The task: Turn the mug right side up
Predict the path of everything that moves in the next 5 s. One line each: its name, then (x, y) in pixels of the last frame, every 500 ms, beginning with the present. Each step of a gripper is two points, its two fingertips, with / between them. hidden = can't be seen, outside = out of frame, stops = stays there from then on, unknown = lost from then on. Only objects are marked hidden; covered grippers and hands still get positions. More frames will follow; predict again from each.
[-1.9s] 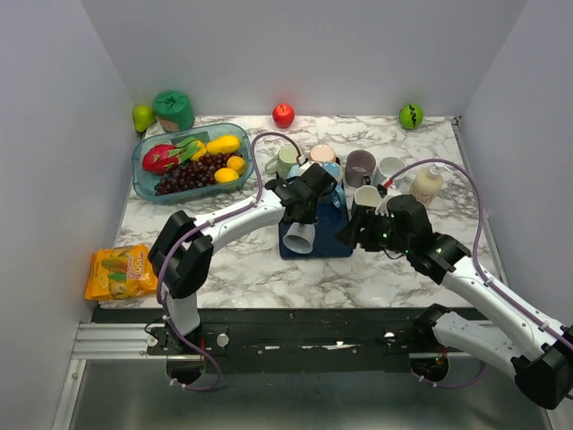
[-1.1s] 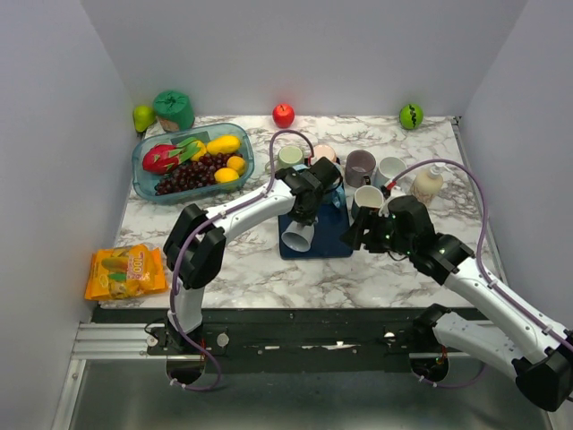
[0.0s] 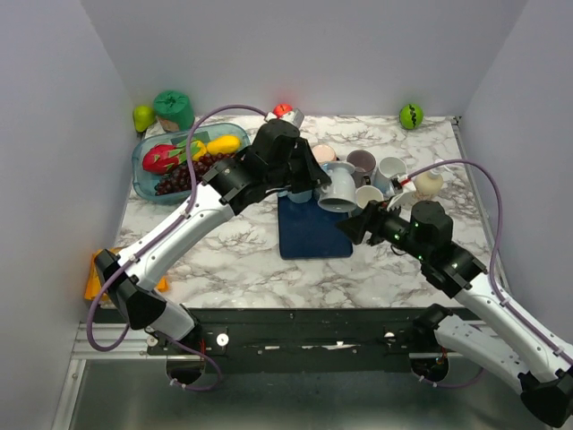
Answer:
pale grey footed mug: (337, 189) (347, 185) (359, 180) (373, 173) (389, 200) (396, 212) (400, 219) (398, 217) (397, 220) stops
robot's left gripper: (328, 180)/(329, 180) (339, 182)/(339, 181) (344, 180)/(345, 179) (347, 189)/(360, 176) (300, 184)/(325, 176) (279, 198)/(307, 197) (276, 197)/(304, 199) (274, 200)/(302, 202) (271, 201)/(300, 203) (267, 200)/(296, 203) (281, 199)/(308, 203)
robot's right gripper: (336, 223)/(352, 219) (351, 196)/(365, 193) (373, 189)/(373, 189) (388, 182)/(388, 182) (407, 207)/(407, 207) (417, 224)/(417, 224) (410, 226)/(410, 226) (410, 225)/(410, 225) (406, 223)/(413, 225) (406, 212)/(425, 218) (399, 194)/(419, 198)

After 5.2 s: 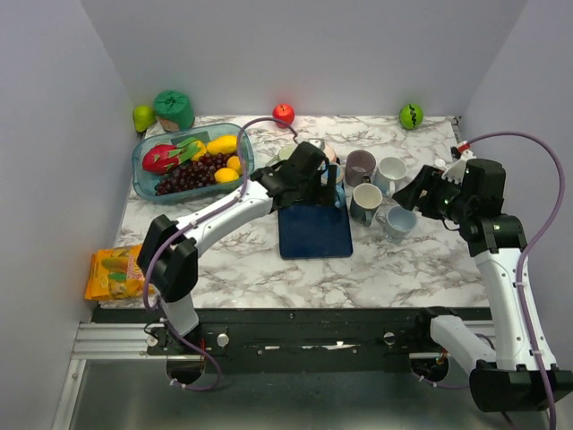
blue butterfly mug with yellow inside: (329, 183) (329, 183) (329, 184) (327, 186) (326, 187) (327, 188) (321, 199) (318, 211) (326, 195) (335, 174) (346, 168)
robot's left gripper: (305, 197)/(333, 199) (318, 192)/(345, 186) (315, 194)/(339, 188) (310, 203)/(323, 201) (315, 197)/(326, 198) (321, 197)/(326, 198) (315, 209)/(320, 210) (309, 214)/(315, 214) (320, 199)/(325, 199) (322, 178)/(326, 176) (334, 179)/(337, 176)
robot's right gripper: (395, 195)/(414, 201) (401, 197)/(421, 204) (403, 200)/(423, 207) (402, 204)/(423, 211) (402, 209)/(423, 216) (403, 213)/(424, 220) (397, 219)/(416, 226) (371, 230)/(382, 237) (337, 229)/(345, 238) (341, 200)/(344, 214) (342, 190)/(342, 204)

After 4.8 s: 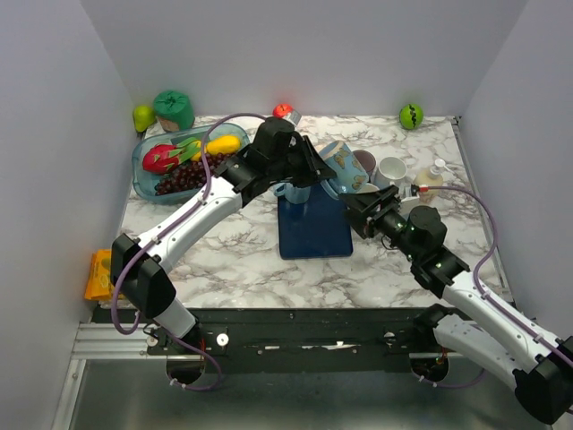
blue butterfly mug with yellow inside: (343, 168) (350, 168) (354, 163) (368, 164) (429, 177) hidden hidden (438, 217) stops
robot's left gripper: (331, 176)/(335, 173) (336, 178)/(340, 175) (339, 174)/(342, 172) (342, 184)/(350, 179) (332, 189)/(349, 184) (300, 188)/(326, 190) (285, 184)/(312, 187) (275, 188)/(302, 192) (271, 184)/(298, 190) (266, 184)/(291, 193) (282, 176)/(303, 187)
robot's right gripper: (340, 195)/(342, 210) (342, 185)/(340, 199) (343, 187)/(343, 187) (360, 186)/(360, 188) (419, 187)/(422, 190) (460, 213)/(464, 216) (449, 223)/(453, 225) (439, 218)/(442, 220) (433, 214)/(442, 218) (433, 206)/(449, 215) (422, 203)/(437, 213)

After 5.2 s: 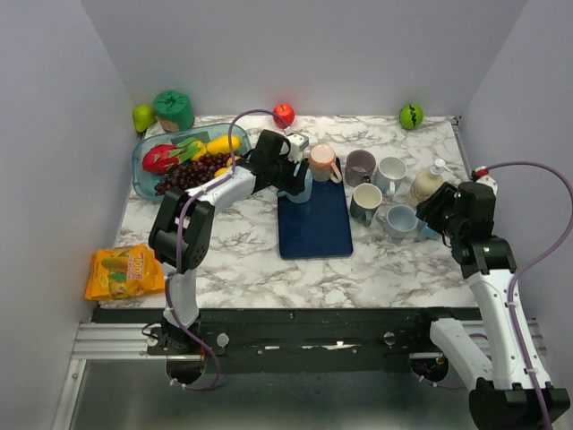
light blue faceted mug: (299, 184) (302, 184) (303, 185) (303, 184) (303, 185) (304, 189) (303, 188) (304, 187) (318, 186) (341, 183) (355, 183)
robot's left gripper: (287, 179)/(304, 188) (284, 194)/(299, 202) (292, 187)/(302, 192) (297, 191)/(299, 192) (298, 192)/(300, 193) (296, 196)/(303, 198) (294, 195)/(299, 197) (293, 202)/(294, 202) (313, 192)/(314, 192) (344, 201)/(345, 201) (357, 203)/(358, 203)
robot's right gripper: (420, 205)/(435, 214) (416, 212)/(431, 221) (414, 217)/(429, 225) (414, 217)/(429, 226) (400, 224)/(414, 232) (380, 230)/(394, 236) (380, 231)/(395, 236) (377, 236)/(392, 240) (357, 232)/(366, 232) (356, 215)/(361, 209) (366, 213)/(372, 210)

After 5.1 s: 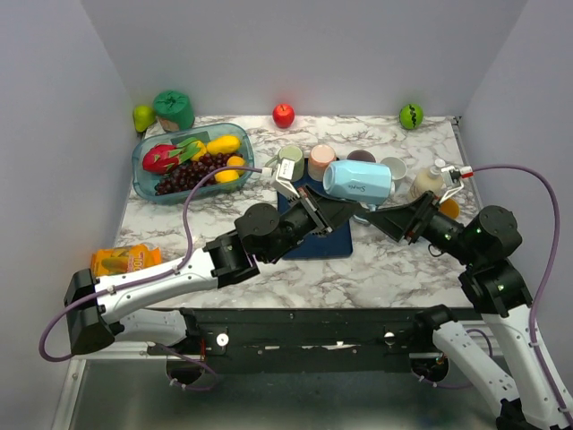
light blue faceted mug: (357, 183) (362, 184) (366, 186) (380, 205) (390, 229) (387, 238) (379, 241) stops
robot's left gripper: (358, 203)/(359, 203) (366, 208)/(367, 208) (368, 208)/(369, 208) (343, 222)/(363, 221) (294, 243)/(318, 238) (282, 244)/(311, 238) (280, 244)/(310, 239) (274, 244)/(305, 240) (269, 221)/(301, 217) (280, 171)/(309, 175) (261, 144)/(284, 152)
robot's right gripper: (365, 213)/(372, 211) (366, 211)/(370, 211) (369, 212)/(369, 212) (386, 226)/(387, 226) (400, 253)/(402, 253) (394, 256)/(396, 256) (382, 259)/(384, 259) (367, 253)/(385, 253) (365, 243)/(395, 243) (366, 222)/(397, 222) (355, 220)/(387, 220)

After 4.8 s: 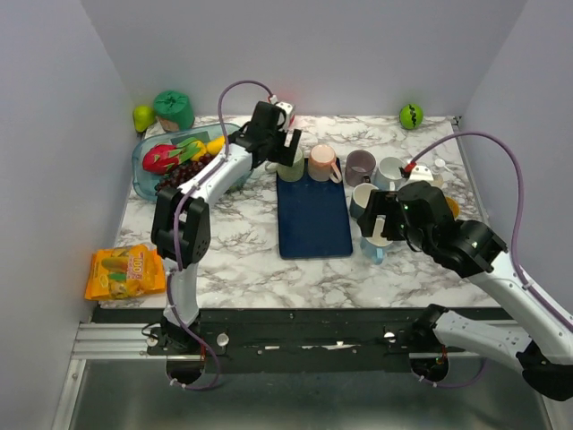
light green mug: (288, 163) (288, 163) (290, 164) (292, 168) (295, 171) (295, 169) (295, 169) (312, 168) (344, 169) (369, 169) (373, 167)
robot's left gripper: (267, 150)/(292, 159) (272, 143)/(291, 152) (275, 160)/(290, 169) (278, 174)/(290, 182) (281, 177)/(292, 185) (284, 174)/(284, 175) (283, 179)/(284, 179) (299, 175)/(300, 175) (331, 185)/(332, 185) (354, 190)/(354, 190) (358, 188)/(359, 188)
robot's right gripper: (360, 219)/(392, 219) (350, 219)/(382, 221) (350, 221)/(382, 223) (352, 221)/(383, 224) (357, 228)/(388, 232) (360, 230)/(390, 234) (359, 231)/(390, 234) (339, 233)/(364, 231) (341, 222)/(353, 216) (354, 209)/(357, 204) (360, 202)/(360, 200)

